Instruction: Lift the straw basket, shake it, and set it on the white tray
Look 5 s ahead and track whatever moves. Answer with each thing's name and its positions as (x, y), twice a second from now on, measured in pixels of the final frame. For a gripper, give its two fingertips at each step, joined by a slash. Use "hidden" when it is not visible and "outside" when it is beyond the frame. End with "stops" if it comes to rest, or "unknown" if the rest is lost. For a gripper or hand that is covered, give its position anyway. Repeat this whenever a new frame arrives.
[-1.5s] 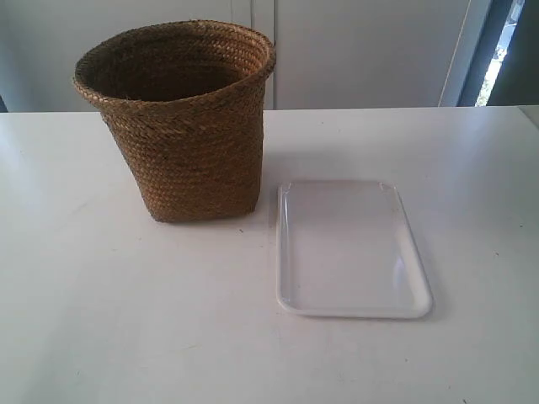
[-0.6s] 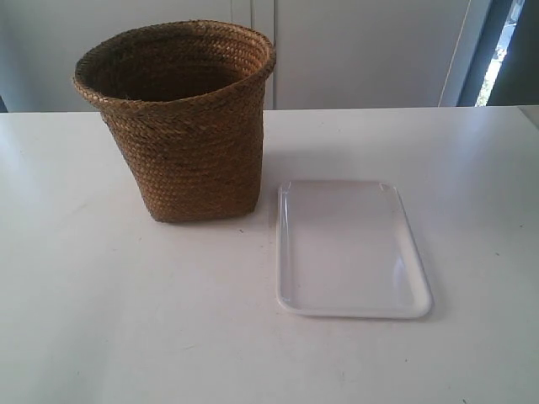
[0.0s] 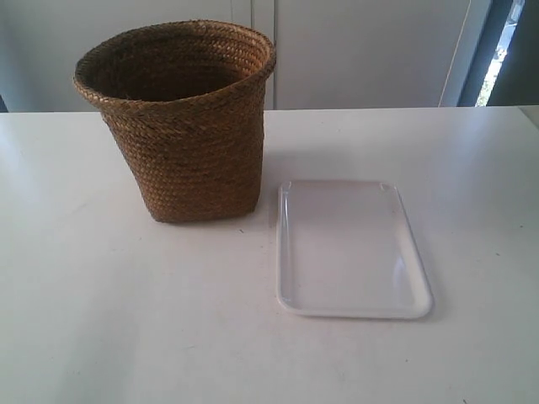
robot's left gripper: outside outside outside (5, 2)/outside (14, 35)/(52, 18) (46, 53)/(81, 37) (67, 52)/(101, 38) (75, 65)/(109, 51) (86, 74)/(118, 59) (112, 83)/(143, 70) (122, 71)/(133, 67)
robot's right gripper: outside outside outside (426, 22)/(464, 21) (408, 27)/(458, 29) (311, 20)/(354, 30) (275, 37)/(321, 40) (267, 35)/(314, 36) (247, 59)/(293, 61) (241, 76)/(286, 77) (248, 74)/(269, 75)

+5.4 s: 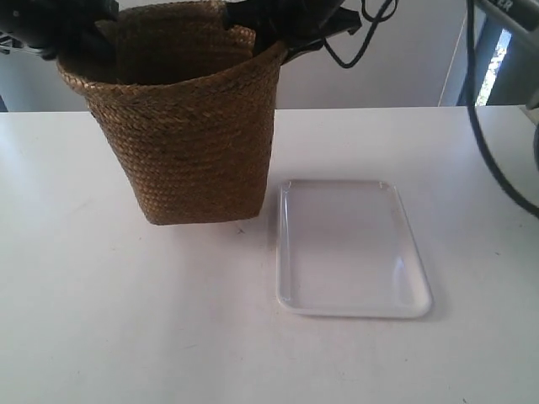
woven straw basket: (180, 108) (190, 116) (196, 154) (203, 191) (202, 187) (202, 181) (201, 178) (199, 185) (198, 191) (196, 190) (191, 179)
red cylindrical blocks: hidden hidden hidden (248, 251) (245, 247) (240, 245) (236, 245) (237, 252) (237, 256) (234, 257) (229, 257)
robot's left gripper: (109, 58)/(121, 53) (122, 49)/(135, 44) (131, 84)/(146, 82) (113, 139)/(128, 137) (106, 157)/(121, 155) (92, 123)/(107, 121) (106, 120)/(121, 116) (110, 135)/(125, 133) (111, 137)/(126, 135) (76, 37)/(92, 34) (90, 108)/(106, 107)
robot's right gripper: (256, 59)/(279, 59) (276, 82)/(302, 82) (301, 136)/(329, 130) (300, 155)/(328, 146) (297, 188)/(325, 181) (291, 163)/(318, 154) (294, 183)/(322, 175) (292, 177)/(319, 171) (292, 179)/(319, 173) (293, 71)/(325, 67) (284, 158)/(312, 152)

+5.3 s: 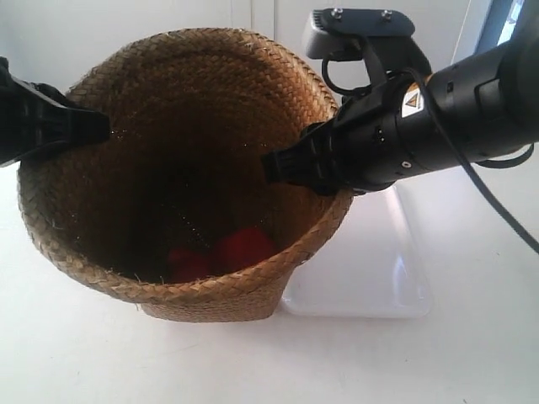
woven straw basket: (187, 173) (188, 164) (184, 164) (182, 178) (179, 188) (178, 126) (179, 100) (176, 178) (175, 173) (177, 175) (179, 176)
red cylindrical blocks: (226, 257) (226, 248) (223, 250) (220, 262) (220, 266) (227, 210) (223, 191) (207, 258) (206, 254) (208, 258) (210, 262)
robot's left gripper: (95, 119)/(111, 117) (101, 127)/(116, 125) (67, 62)/(83, 59) (80, 110)/(96, 109) (82, 120)/(98, 120) (81, 130)/(97, 130) (73, 132)/(90, 132) (67, 120)/(83, 119) (60, 100)/(77, 100) (69, 134)/(85, 133) (67, 126)/(83, 125)
robot's right gripper: (280, 176)/(308, 170) (283, 192)/(310, 185) (290, 63)/(322, 62) (283, 155)/(311, 150) (279, 184)/(306, 178) (277, 185)/(305, 179) (290, 172)/(318, 166) (285, 184)/(312, 178) (284, 157)/(313, 152) (288, 166)/(316, 161) (287, 176)/(314, 171)

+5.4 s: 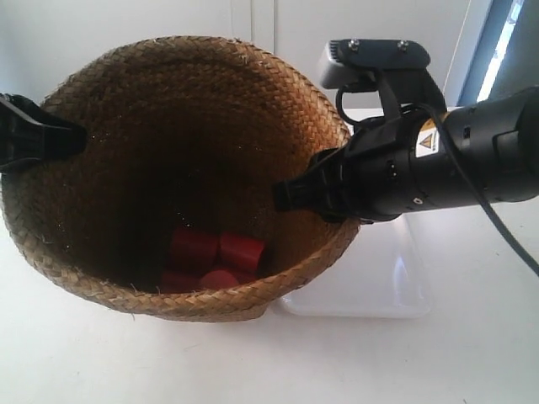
woven straw basket: (180, 177) (180, 188) (178, 173) (179, 160) (183, 156) (187, 151) (275, 126) (332, 123) (351, 133) (354, 143) (355, 146)
red cylindrical blocks: (212, 264) (211, 272) (218, 226) (223, 205) (223, 219) (223, 233) hidden hidden hidden hidden hidden
robot's left gripper: (68, 128)/(84, 127) (68, 138)/(84, 137) outside (32, 75)/(48, 73) (39, 97)/(55, 96) (62, 102)/(77, 99) (168, 74)/(181, 68) (233, 79)/(246, 74) (249, 104)/(262, 100) (254, 106)/(266, 102) (252, 106)/(269, 102)
robot's right gripper: (292, 196)/(318, 190) (294, 206)/(321, 201) (307, 5)/(341, 5) (288, 131)/(318, 125) (287, 158)/(316, 152) (307, 160)/(336, 154) (380, 88)/(409, 83) (434, 91)/(463, 85) (441, 127)/(468, 122) (451, 127)/(480, 120) (451, 127)/(480, 120)

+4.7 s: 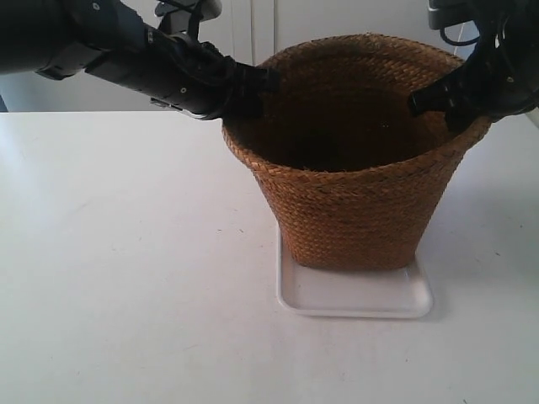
robot's left gripper: (255, 106)/(267, 103) (245, 107)/(274, 101) (241, 110)/(279, 104) (237, 103)/(292, 97) (210, 29)/(271, 28) outside outside outside outside stops
robot's right gripper: (451, 127)/(480, 120) (447, 128)/(488, 118) (427, 79)/(519, 59) (461, 4)/outside outside outside outside outside outside outside outside

